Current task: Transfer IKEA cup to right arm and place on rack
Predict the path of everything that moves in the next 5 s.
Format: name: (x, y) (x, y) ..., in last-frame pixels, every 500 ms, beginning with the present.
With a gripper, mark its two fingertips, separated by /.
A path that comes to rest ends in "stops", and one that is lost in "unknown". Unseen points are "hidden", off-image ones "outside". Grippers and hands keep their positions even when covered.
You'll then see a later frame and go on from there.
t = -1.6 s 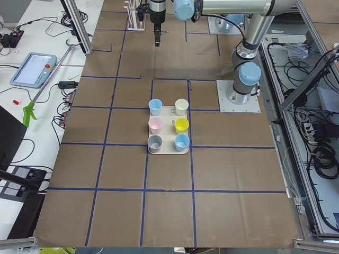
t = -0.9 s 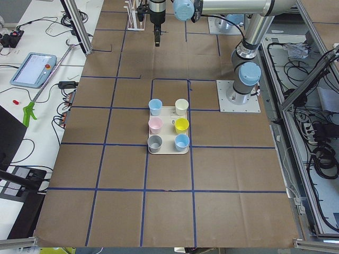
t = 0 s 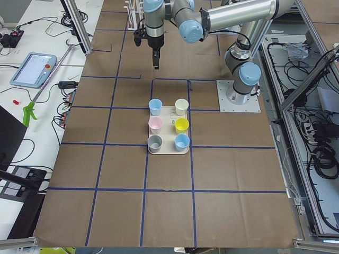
light blue cup: (155, 107) (155, 107) (155, 107) (155, 107) (155, 107) (155, 107) (156, 107) (153, 104) (148, 92) (143, 68) (139, 43)
robot's left gripper: (158, 73)/(159, 61) (159, 87)/(160, 74) (157, 97)/(158, 84) (160, 103)/(159, 91) (158, 106)/(158, 94) (158, 106)/(158, 97) (158, 103)/(158, 102) (155, 100)/(155, 100) (147, 85)/(147, 85) (140, 60)/(140, 59) (140, 28)/(140, 28)
robot's right gripper: (166, 0)/outside (166, 0)/outside (166, 0)/outside (166, 1)/outside (160, 4)/outside (157, 11)/(156, 7) (155, 11)/(156, 12) (156, 11)/(159, 15) (156, 4)/(160, 12) outside/(157, 10) outside/(157, 9)

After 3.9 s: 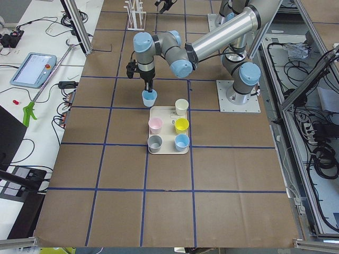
light blue cup: (149, 98) (145, 73) (140, 49) (135, 25) (140, 21) (145, 18) (149, 16) stops
robot's left gripper: (150, 90)/(150, 90) (141, 67)/(141, 66) (140, 34)/(140, 33) (139, 17)/(139, 17) (147, 17)/(147, 16) (154, 15)/(154, 15) (156, 14)/(156, 14) stops
robot's right gripper: (156, 6)/(161, 14) outside/(158, 10) outside/(157, 9) outside/(157, 9) outside/(159, 12) outside/(158, 11) (153, 1)/(159, 14) (151, 3)/(157, 16) (148, 4)/(155, 17) (146, 7)/(152, 19) (146, 8)/(153, 20)

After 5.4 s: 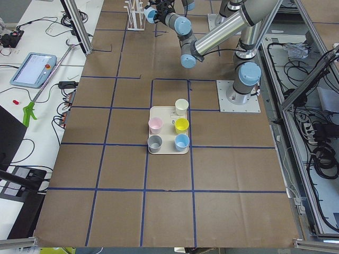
light blue cup: (150, 15) (150, 14) (150, 14) (149, 12) (143, 9) hidden hidden hidden hidden hidden (123, 5)
robot's left gripper: (157, 13)/(157, 12) (156, 13)/(157, 12) (152, 15)/(159, 9) (145, 23)/(156, 13) (137, 33)/(145, 22) (125, 44)/(129, 31) (135, 43)/(136, 31) (155, 45)/(155, 33) (158, 49)/(158, 38) (165, 69)/(165, 57) (176, 89)/(175, 77)
robot's right gripper: (146, 10)/(151, 20) (146, 10)/(151, 19) (146, 10)/(150, 19) (145, 10)/(150, 18) (139, 4)/(144, 14) outside/(136, 2) outside outside outside outside (121, 2)/outside

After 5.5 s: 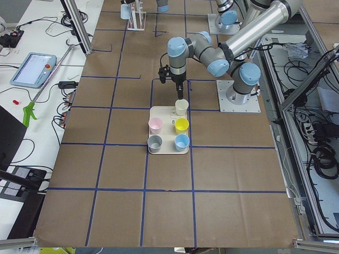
cream cup: (182, 107) (182, 107) (182, 107) (182, 107) (179, 108) (166, 97) (144, 73) (122, 49) (120, 33) (122, 20) (128, 18)
robot's left gripper: (181, 99)/(179, 87) (181, 104)/(180, 92) (182, 106)/(181, 94) (183, 106)/(182, 98) (182, 103)/(182, 103) (170, 99)/(170, 99) (142, 78)/(142, 77) (123, 44)/(123, 44) (123, 18)/(124, 17) (130, 16)/(130, 16) (140, 15)/(141, 15)
robot's right gripper: (122, 3)/outside outside outside outside outside outside outside outside outside outside outside/(149, 2)

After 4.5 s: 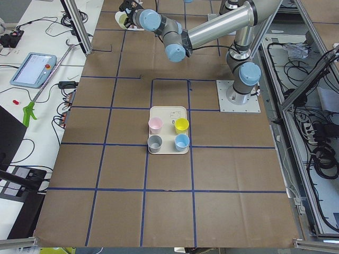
cream cup: (122, 20) (128, 18) (134, 16) (140, 14) (141, 15) stops
robot's left gripper: (129, 16)/(130, 16) (140, 15)/(140, 15) (142, 13)/(142, 13) (148, 13)/(148, 13) (151, 14)/(151, 14) (150, 14)/(151, 14) (150, 15)/(150, 15) (149, 15)/(150, 15) (149, 15)/(150, 15) (149, 15)/(150, 14) (142, 22)/(150, 13)
robot's right gripper: outside outside/(149, 2) outside/(152, 10) outside/(153, 13) (143, 2)/(149, 15) (142, 7)/(149, 19) (141, 9)/(148, 21) (140, 10)/(147, 22) (140, 12)/(146, 23) stops

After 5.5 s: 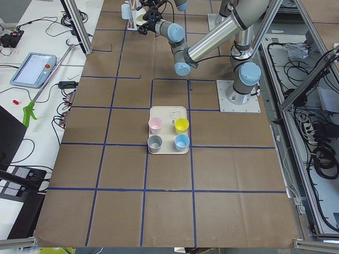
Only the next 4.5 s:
cream cup: (141, 17) (134, 9) (129, 2) hidden hidden hidden hidden hidden hidden (128, 2)
robot's left gripper: (137, 26)/(146, 15) (128, 37)/(137, 23) (113, 44)/(117, 29) (125, 43)/(125, 30) (149, 45)/(149, 33) (157, 48)/(156, 38) stops
robot's right gripper: (137, 11)/(142, 20) (129, 1)/(133, 9) outside outside outside outside outside outside outside outside

